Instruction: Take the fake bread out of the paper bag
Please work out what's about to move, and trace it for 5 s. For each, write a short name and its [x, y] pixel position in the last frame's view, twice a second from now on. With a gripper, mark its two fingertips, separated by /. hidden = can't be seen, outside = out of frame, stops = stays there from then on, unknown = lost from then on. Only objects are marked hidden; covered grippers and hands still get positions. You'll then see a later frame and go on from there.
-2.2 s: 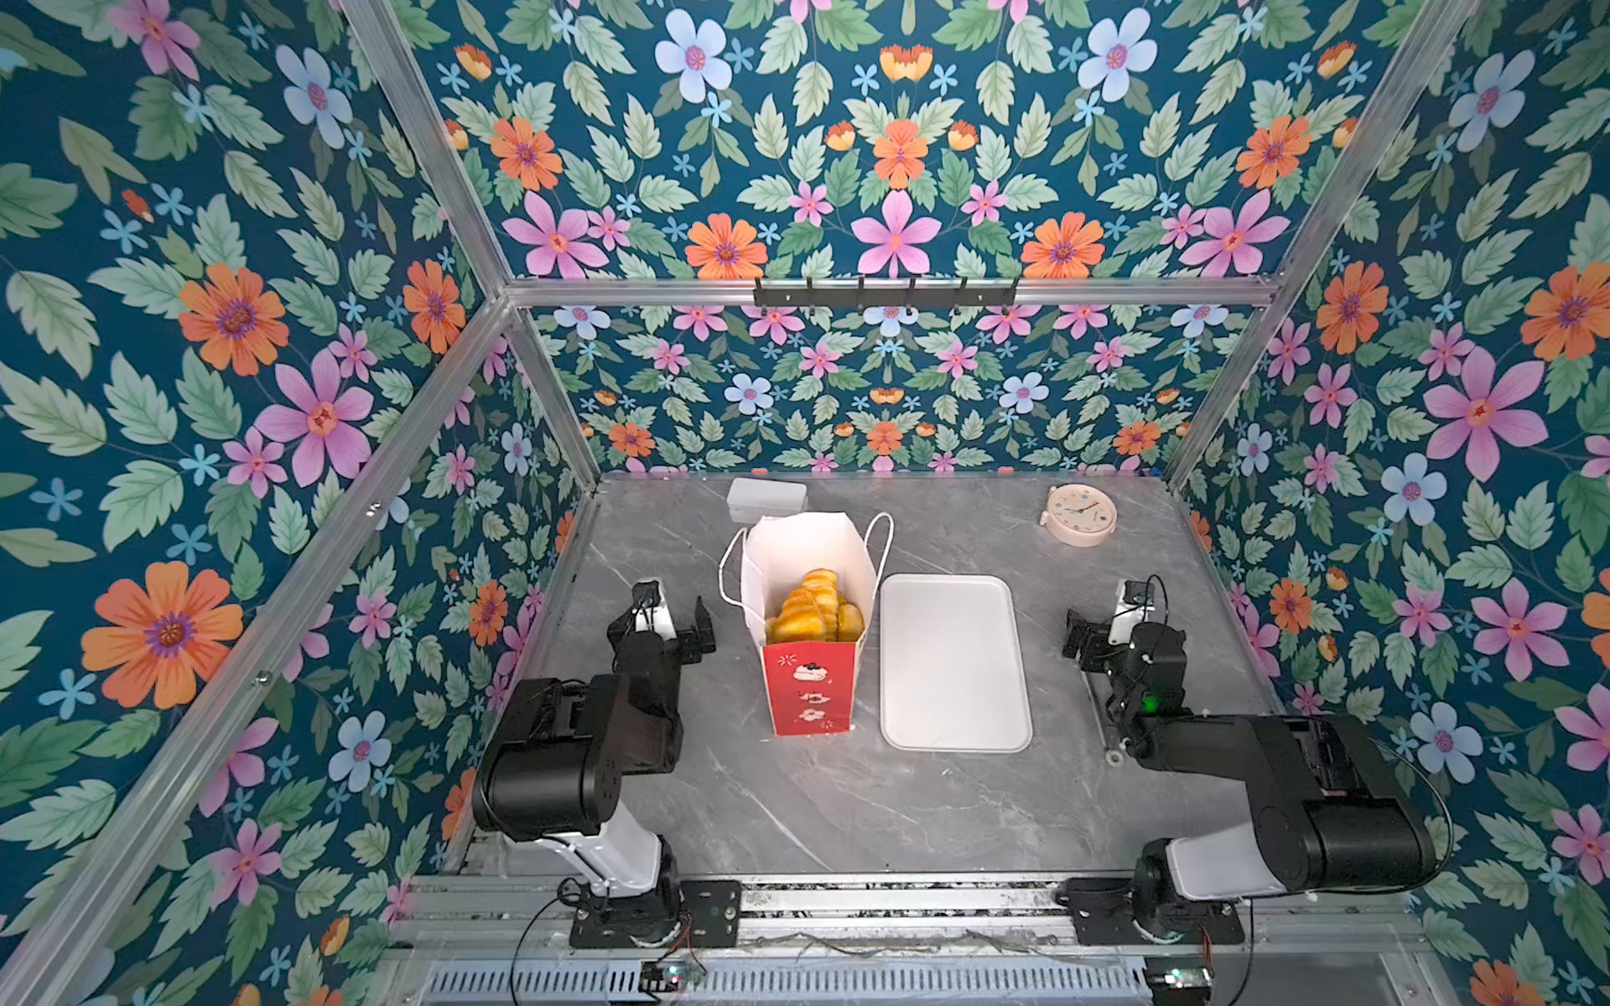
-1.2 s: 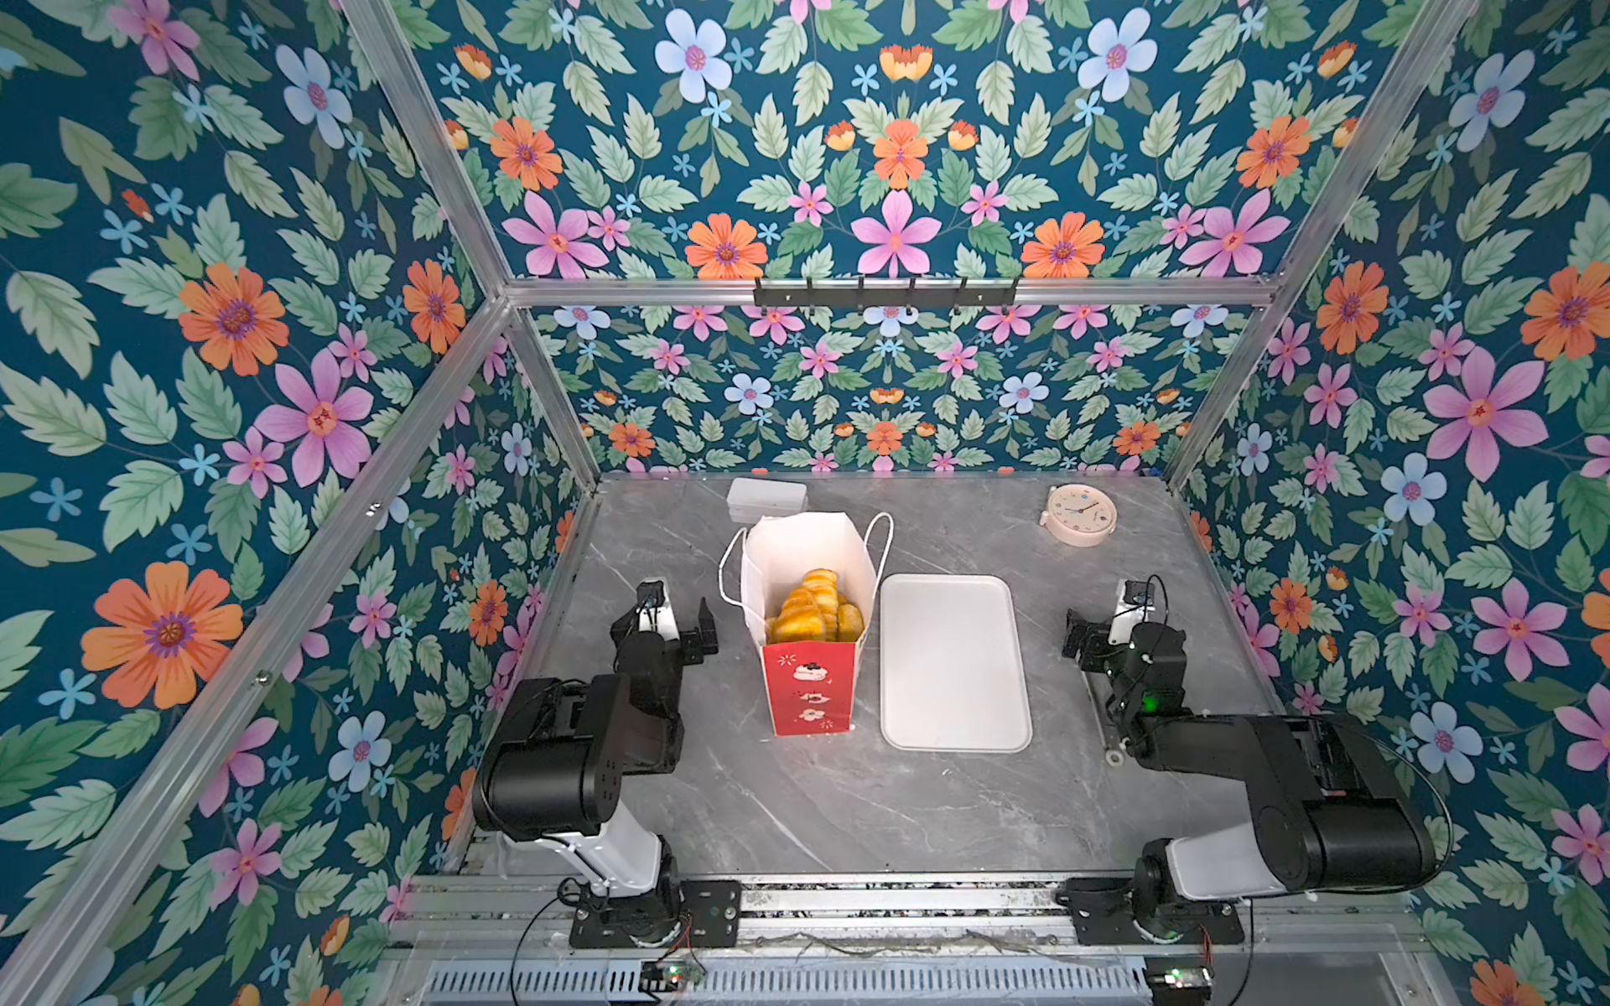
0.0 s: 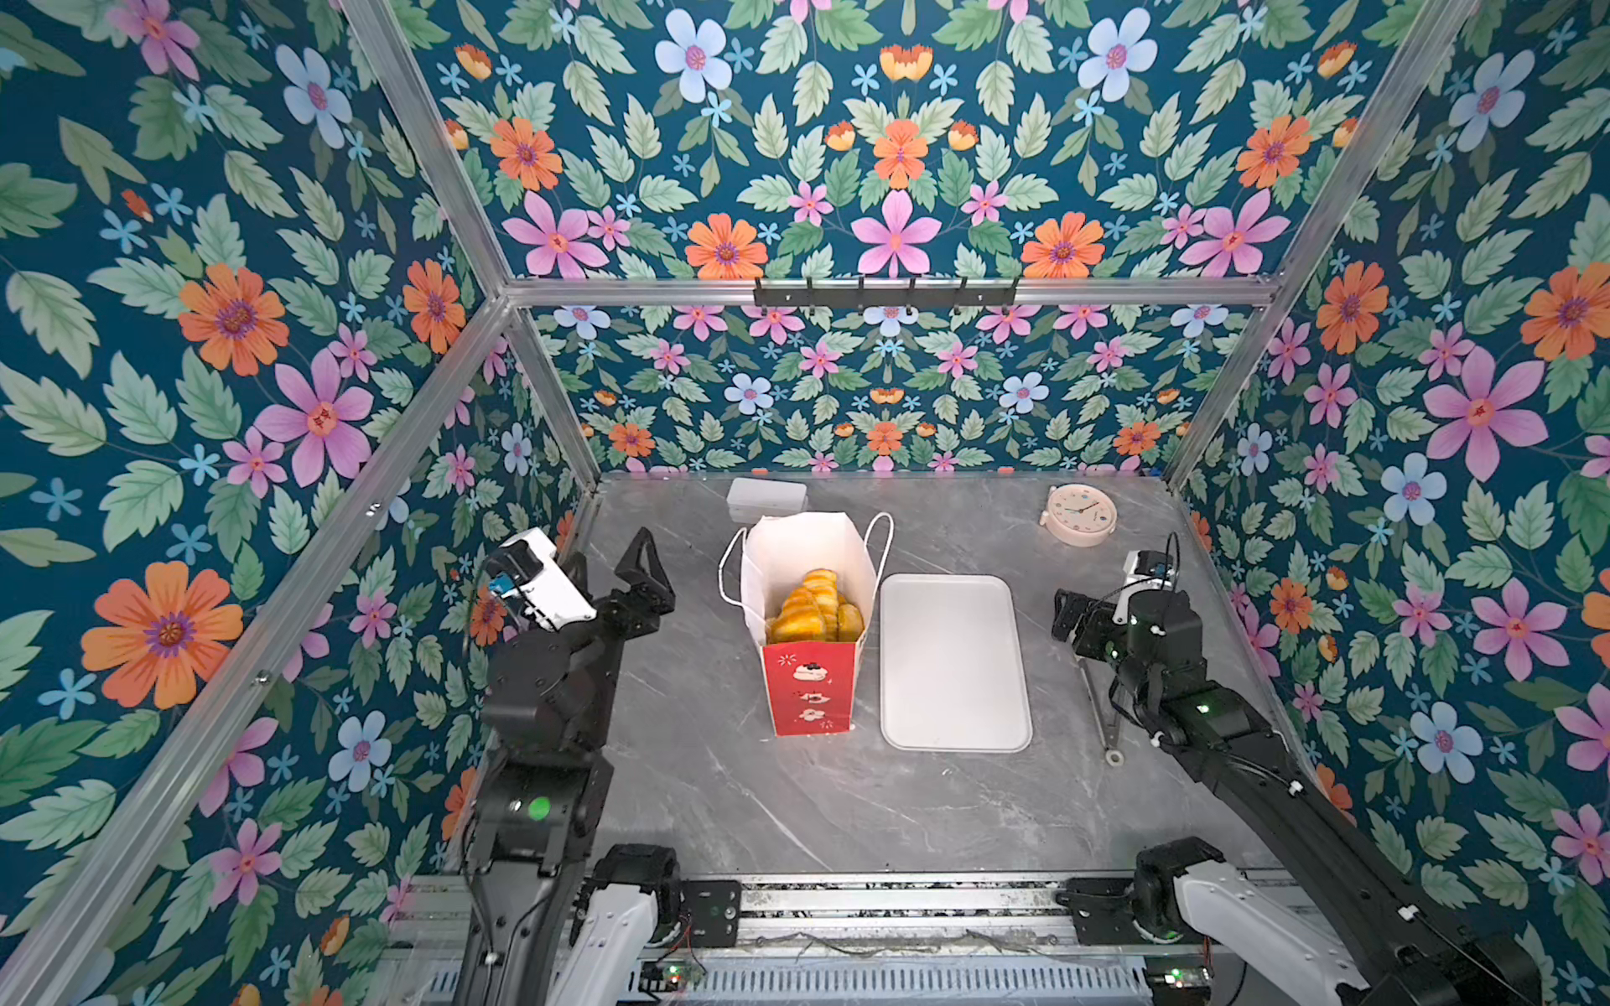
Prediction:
red and white paper bag: [810, 626] [810, 626] [810, 626] [810, 626] [780, 610] [781, 609] [810, 621] [824, 626] stops
white-tipped metal tongs: [1094, 684] [1094, 684] [1094, 684] [1094, 684] [1094, 684] [1094, 684] [1094, 684] [1094, 684] [1094, 684] [1051, 698] [996, 715]
yellow striped croissant: [800, 616] [800, 616] [800, 616] [800, 616] [775, 605] [800, 616] [846, 643] [859, 655] stops
long ridged bread loaf: [820, 601] [820, 601] [820, 601] [820, 601] [782, 585] hidden hidden hidden hidden hidden hidden
robot's left gripper: [594, 547]/[657, 529] [716, 603]/[760, 590] [733, 591]/[775, 580] [750, 585]/[766, 580] [752, 564]/[752, 564] [783, 560]/[783, 560] [836, 580]/[836, 580] [850, 589]/[850, 589] [850, 591]/[850, 591] [851, 592]/[851, 592] [857, 605]/[857, 605]
robot's right gripper: [1059, 596]/[1122, 613] [1047, 629]/[1108, 647] [1047, 646]/[1107, 664] [1048, 653]/[1109, 671] [1054, 644]/[1116, 663] [1083, 677]/[1148, 704] [1088, 699]/[1149, 729] [1076, 694]/[1133, 715] [1073, 704]/[1127, 719] [1086, 703]/[1098, 707] [992, 742]/[1004, 737]

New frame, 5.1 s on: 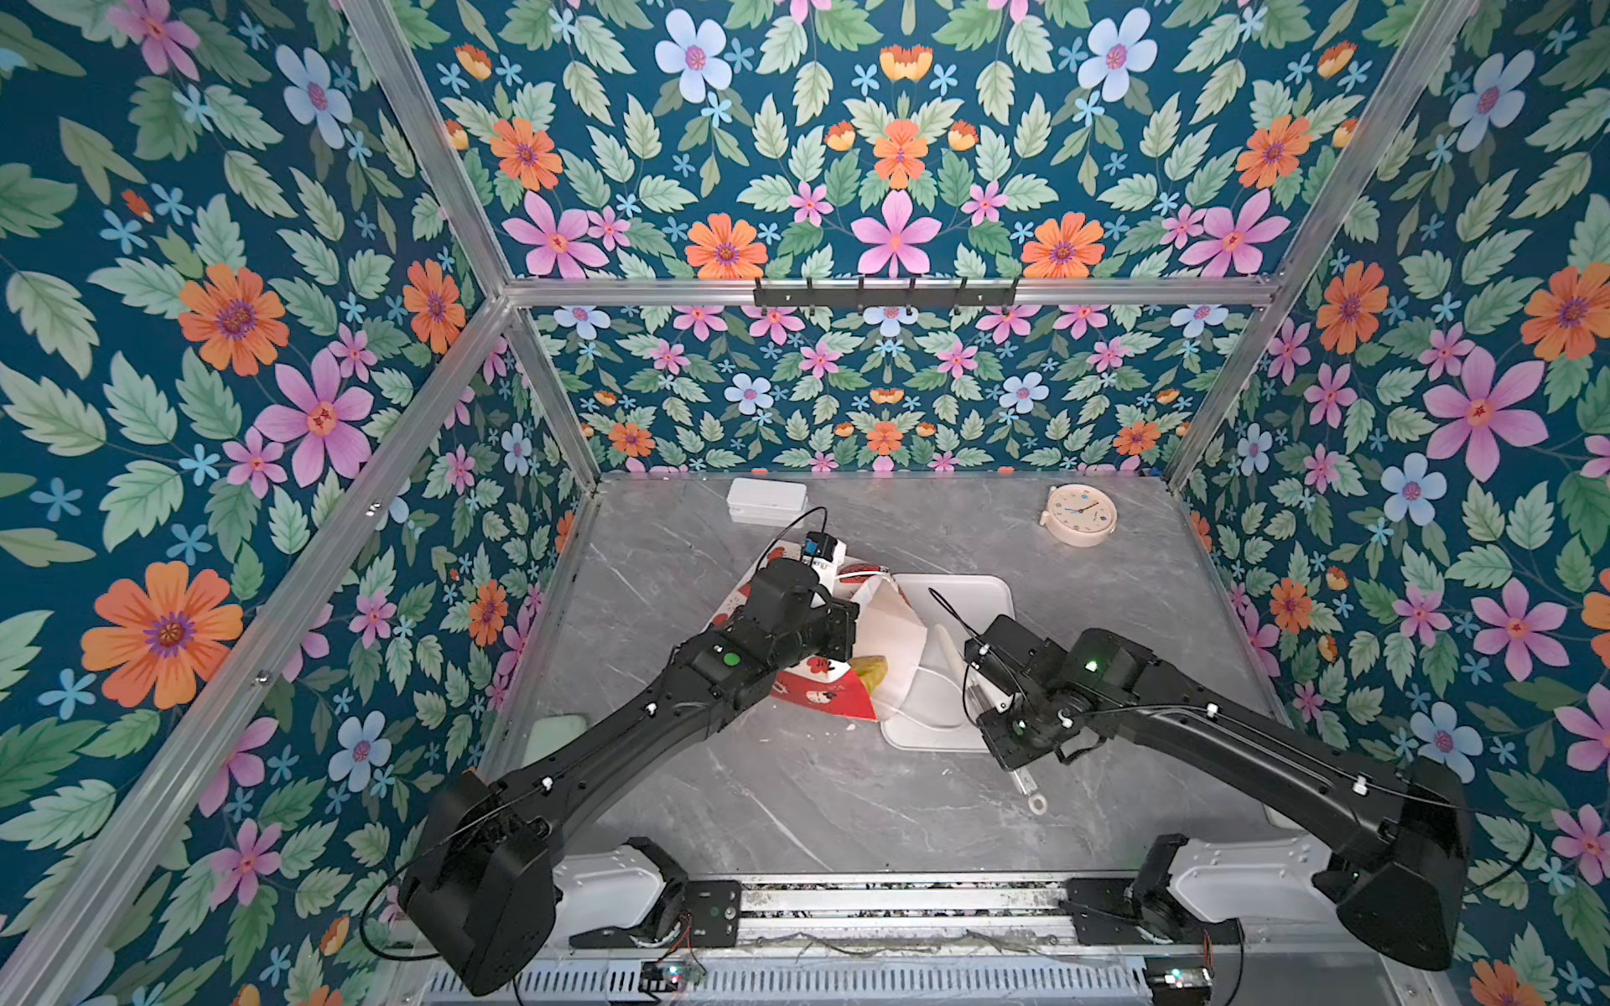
white-tipped metal tongs: [989, 717] [974, 737] [963, 733] [949, 716] [934, 710] [935, 707] [930, 723] [916, 725] [900, 721] [875, 709] [878, 702]
robot's right gripper: [996, 750]/[1007, 745] [978, 772]/[993, 764] [970, 757]/[985, 748] [960, 744]/[978, 734] [943, 736]/[961, 721] [968, 728]/[984, 707] [975, 738]/[988, 710] [960, 743]/[968, 713] [946, 742]/[951, 711] [931, 737]/[934, 707] [938, 714]/[941, 696]

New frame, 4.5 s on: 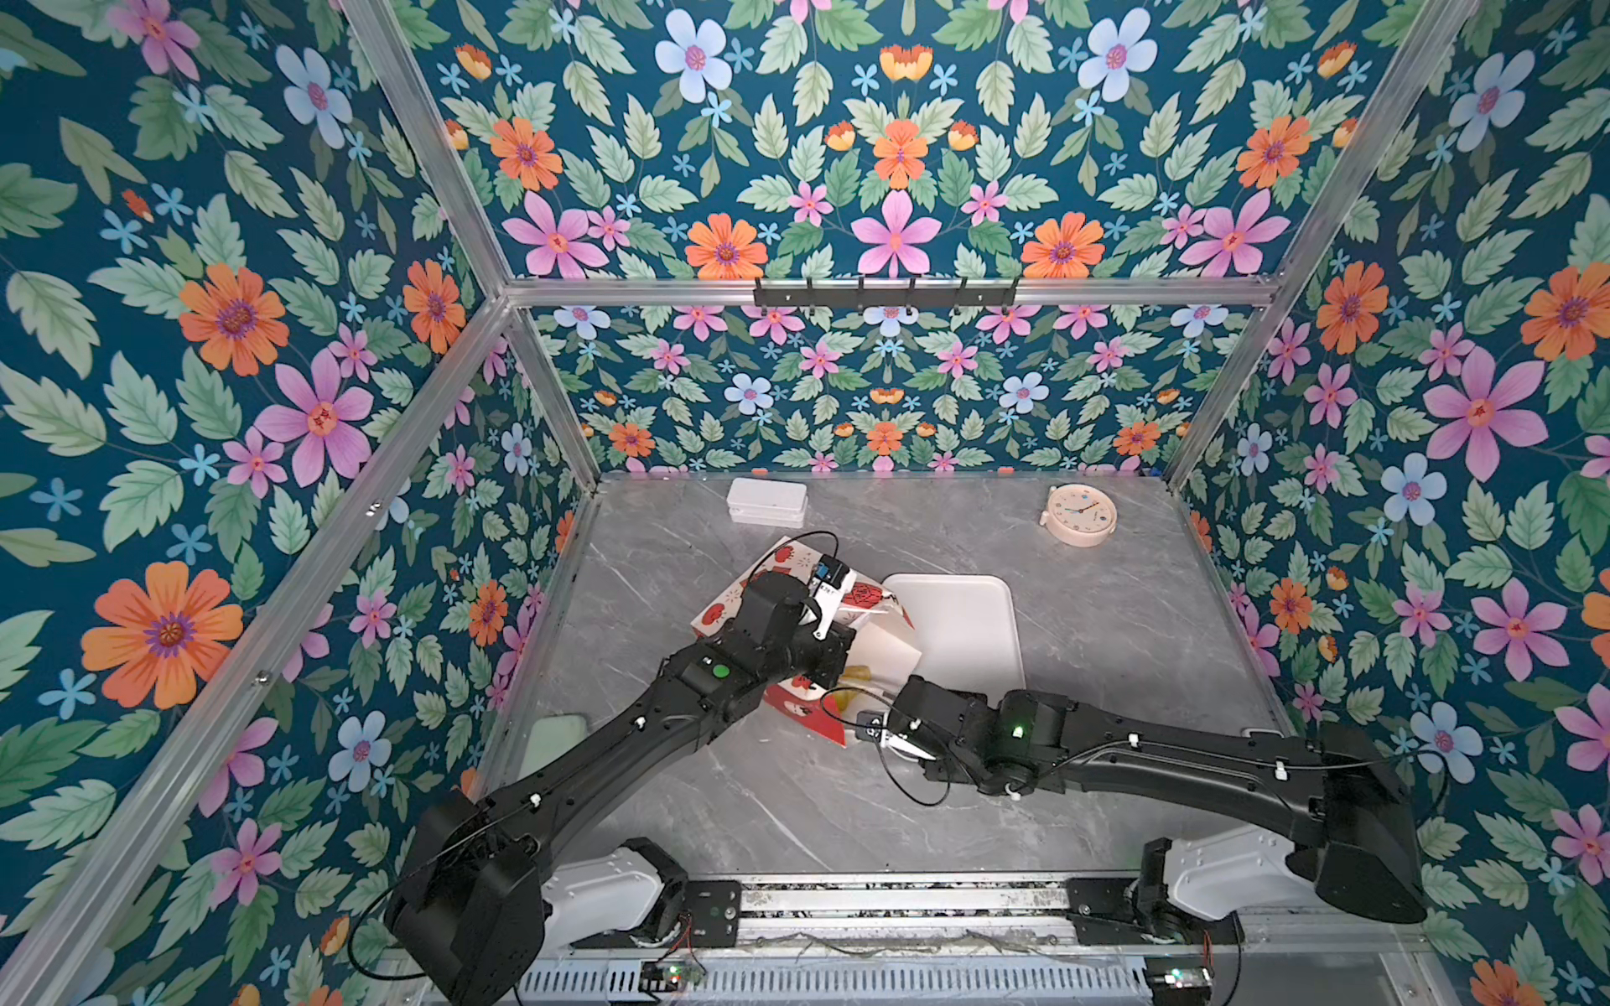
white-tipped metal tongs: [875, 709] [878, 702] [939, 718] [997, 720] [1021, 690] [1019, 670] [1035, 660] [997, 662] [999, 666] [948, 681] [910, 685]
yellow striped croissant: [848, 677] [850, 674] [878, 677] [916, 668] [951, 642] [952, 636] [958, 634] [963, 632] [976, 621] stops
robot's left gripper: [855, 634]/[856, 634] [855, 631]/[856, 632] [848, 615]/[849, 616] [826, 605]/[827, 606] [823, 609]/[825, 609] [828, 614]/[831, 615] [829, 616]/[832, 617] [829, 612]/[832, 613] stops
robot's right gripper: [931, 737]/[934, 707] [938, 714]/[941, 696] [972, 743]/[979, 725] [1018, 753]/[1032, 743] [1020, 700]/[1033, 702] [1015, 684]/[1030, 690] [1041, 685]/[1064, 692] [986, 687]/[1005, 690] [995, 682]/[1013, 686] [957, 693]/[975, 693] [907, 707]/[924, 709]

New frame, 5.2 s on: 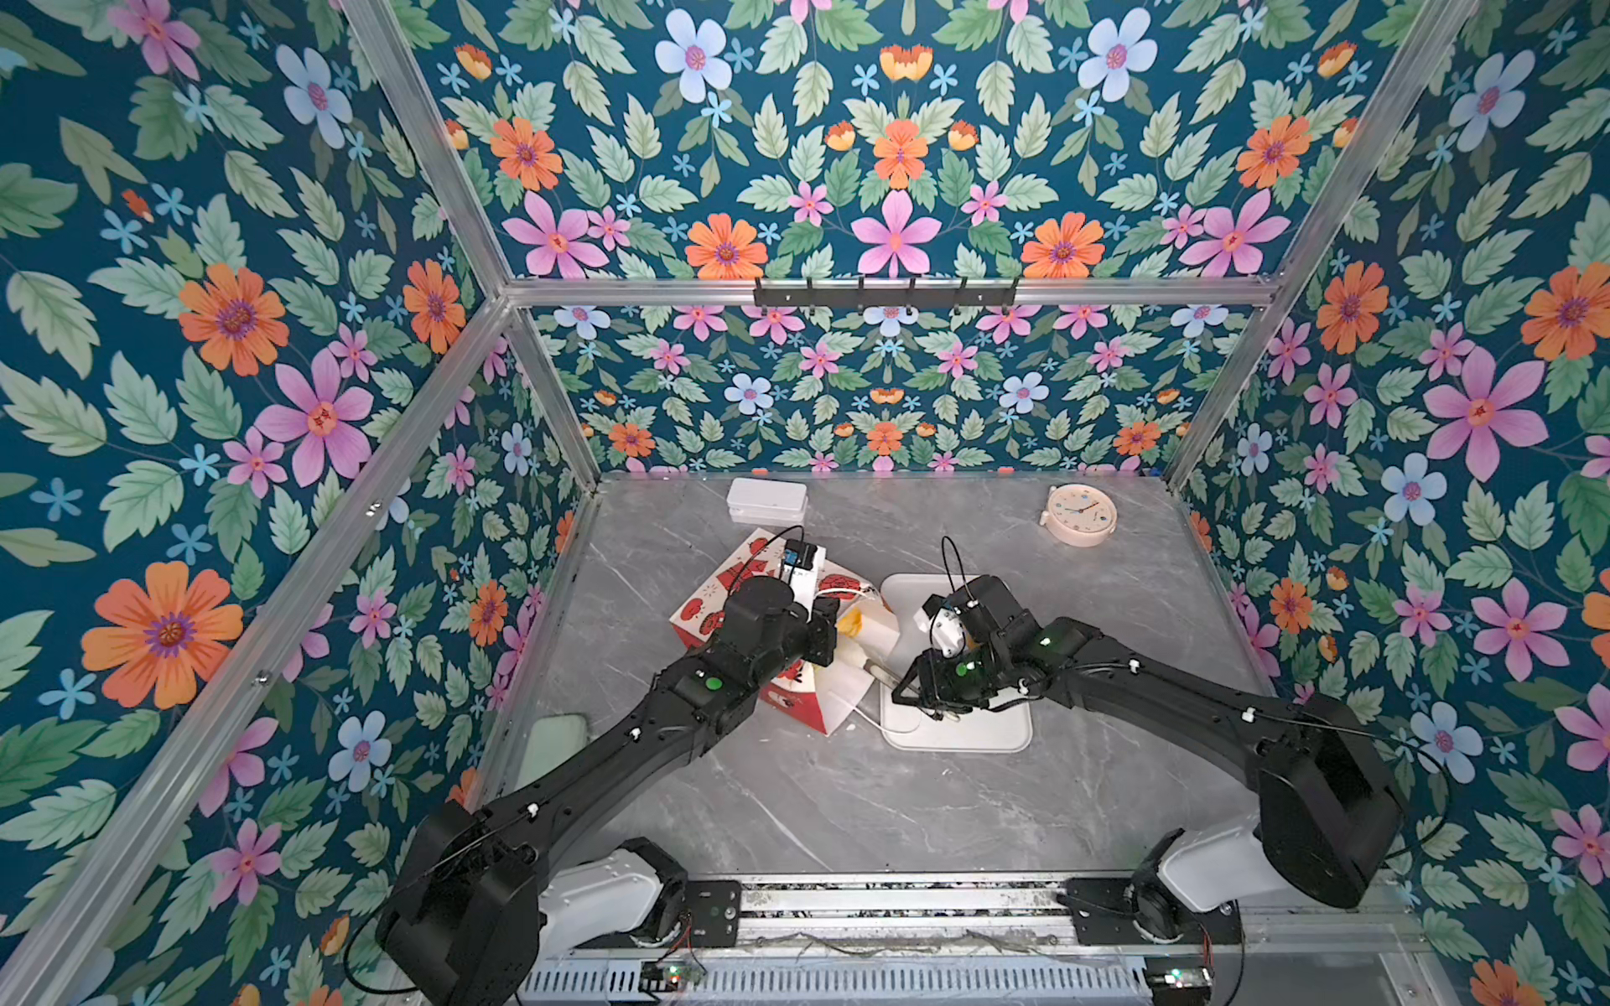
white-tipped metal tongs: [898, 684] [893, 684] [891, 685] [878, 678] [887, 677] [929, 691] [988, 694] [1010, 687] [999, 679] [966, 687] [966, 694]
long ridged bread loaf: [833, 641] [833, 641] [831, 641] [828, 641] hidden [878, 669] [929, 674] [966, 678] [971, 682] [961, 682] [938, 692]
robot's right gripper: [894, 697]/[910, 700] [886, 697]/[904, 701] [883, 706]/[899, 711] [864, 682]/[878, 687] [867, 681]/[875, 684] [916, 707]/[926, 708] [991, 726]/[1004, 727] [1022, 712]/[1037, 709] [995, 706]/[1010, 702] [964, 717]/[983, 710] [948, 716]/[967, 711]

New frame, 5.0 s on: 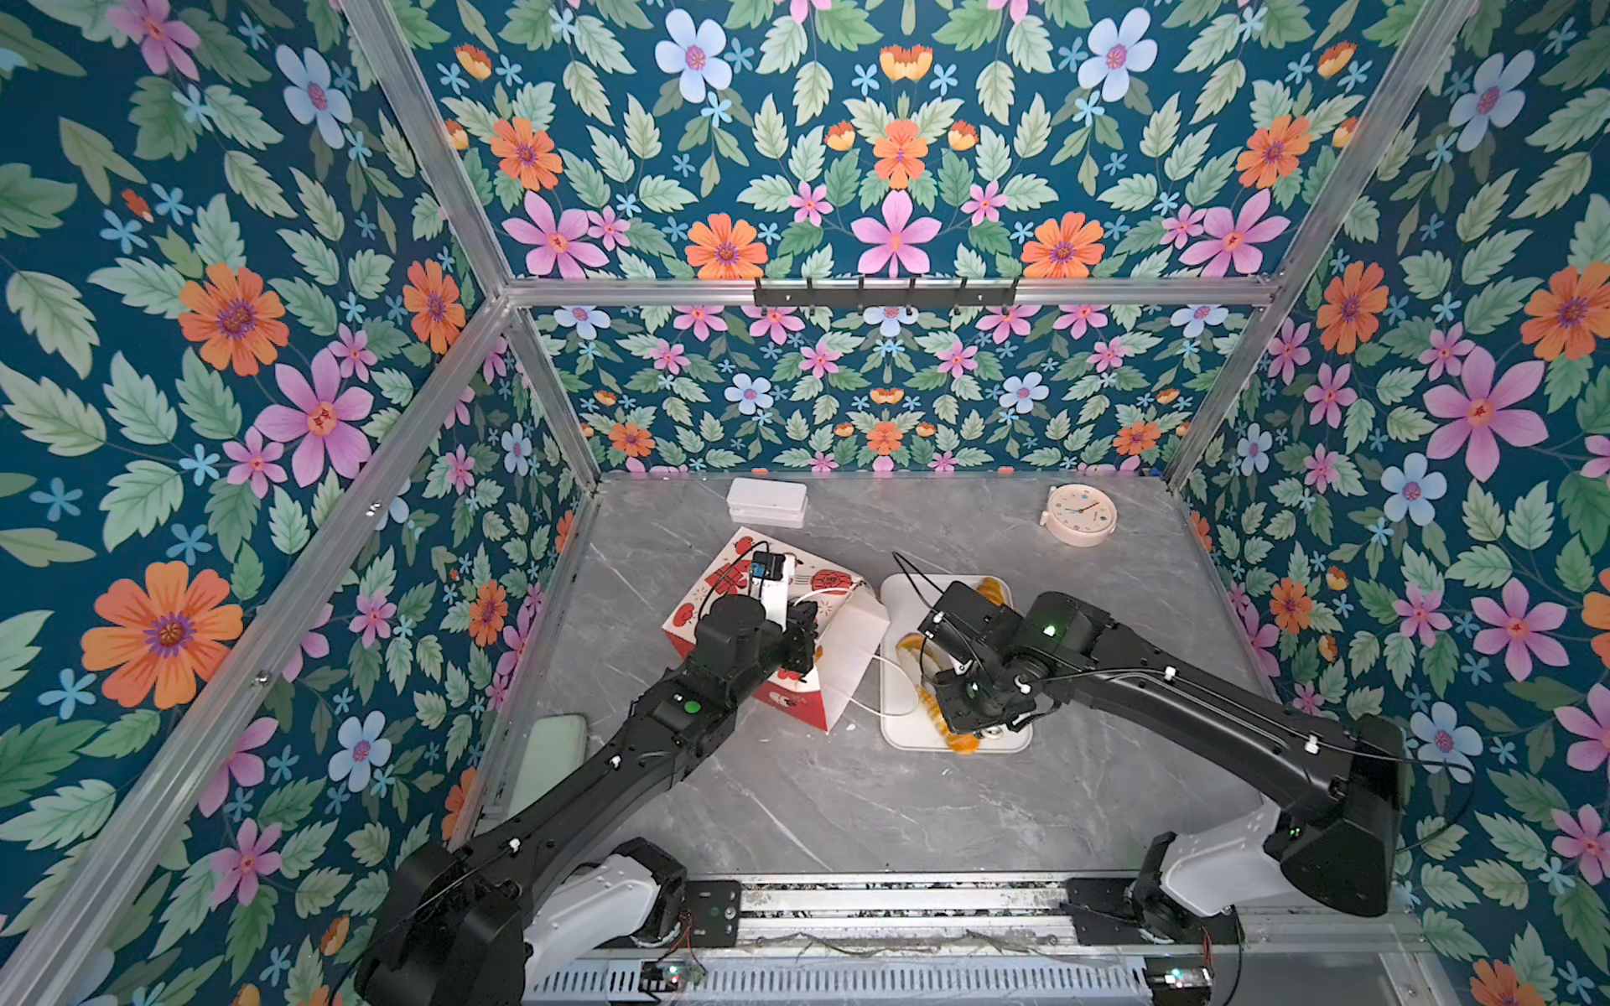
white-tipped metal tongs: [966, 694] [974, 707] [983, 683] [944, 677] [889, 688] [867, 687] [861, 684] [855, 684] [901, 684] [953, 689] [994, 690]
orange triangular pastry: hidden hidden [800, 649] [800, 649] hidden hidden hidden hidden [823, 654] [863, 654] [911, 641]
robot's left gripper: [810, 604]/[814, 605] [811, 604]/[814, 605] [811, 601]/[815, 601] [811, 599]/[815, 599] [811, 591]/[814, 592] [807, 592]/[809, 593] [809, 595]/[812, 596] [809, 595]/[812, 595] [803, 589]/[806, 590] [796, 583]/[799, 583] [782, 588]/[785, 588]
robot's right gripper: [948, 716]/[968, 711] [957, 737]/[971, 734] [966, 701]/[981, 699] [943, 679]/[958, 676] [879, 712]/[900, 707] [863, 705]/[884, 700] [853, 703]/[873, 699] [854, 696]/[864, 694] [900, 700]/[910, 698] [960, 716]/[971, 714] [996, 718]/[1008, 718]

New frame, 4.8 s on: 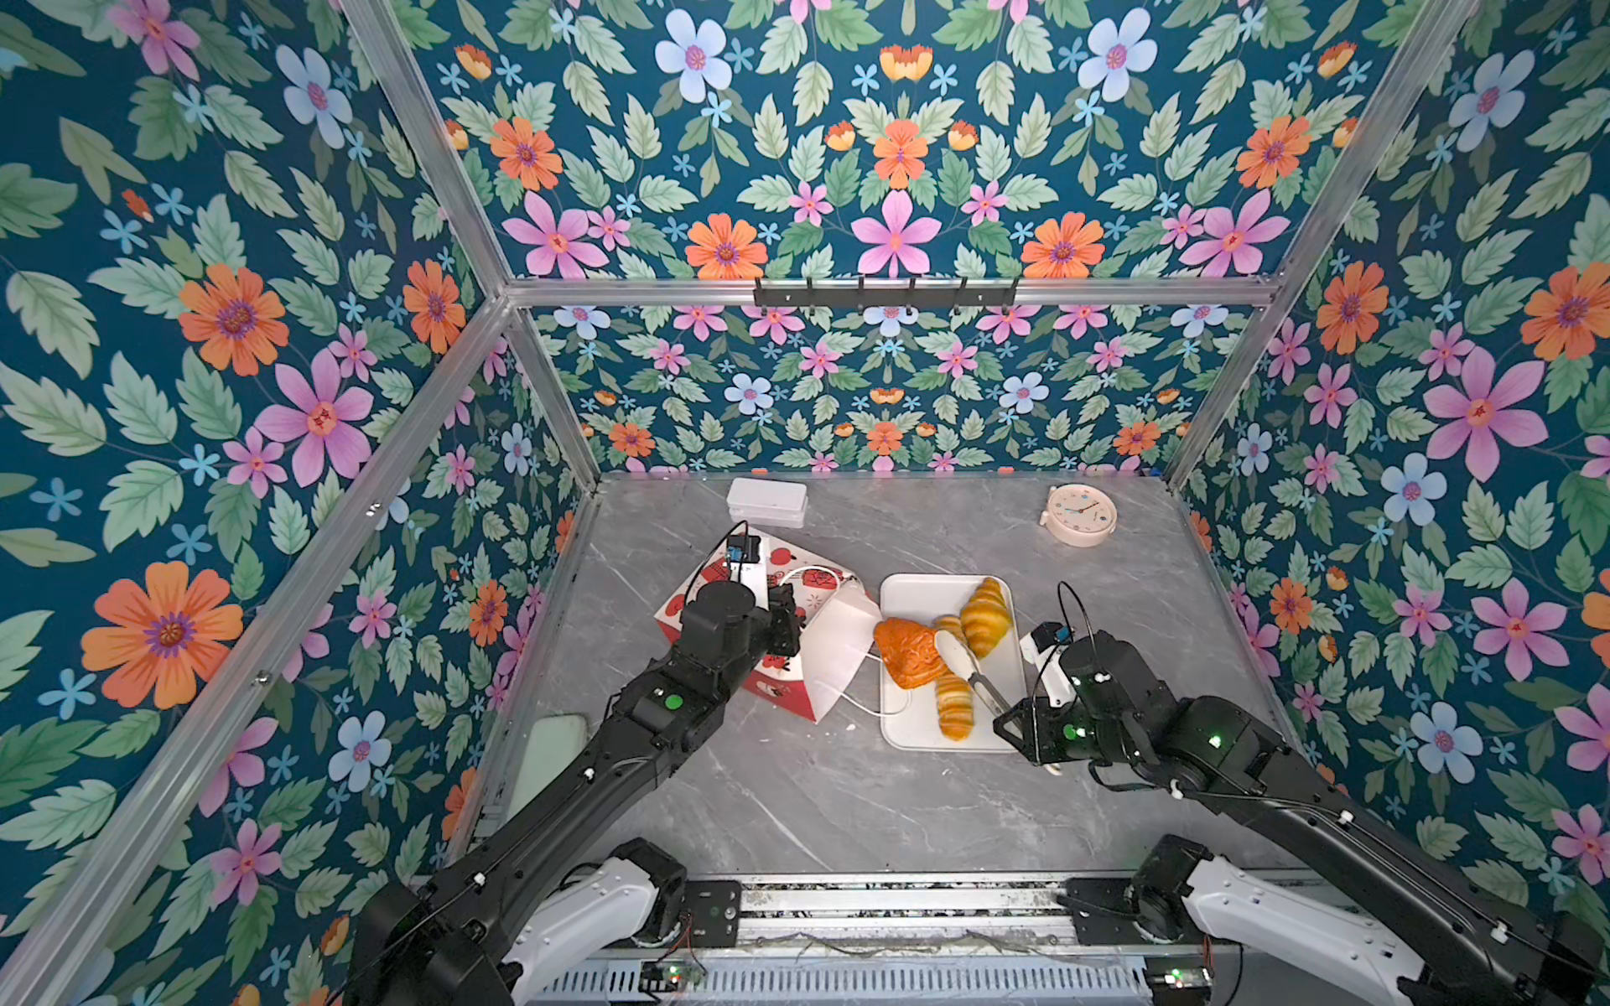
white-tipped metal tongs: [996, 699] [991, 673] [979, 669] [971, 674] [981, 674] [974, 705] [984, 717] [996, 719] [948, 713] [876, 696] [843, 682]
long ridged bread loaf: [953, 679] [952, 679] [951, 679] [953, 683] [953, 684] [953, 684] [968, 684] [982, 684] stops
orange triangular pastry: [908, 651] [918, 621] stops
robot's right gripper: [994, 726]/[1006, 725] [990, 689]/[1002, 690] [964, 683]/[975, 685] [965, 695]/[984, 699] [976, 688]/[998, 692] [966, 734]/[979, 735] [979, 737]/[994, 739] [994, 743]/[1009, 743] [966, 730]/[982, 729] [866, 716]/[884, 712] [841, 690]/[860, 688]

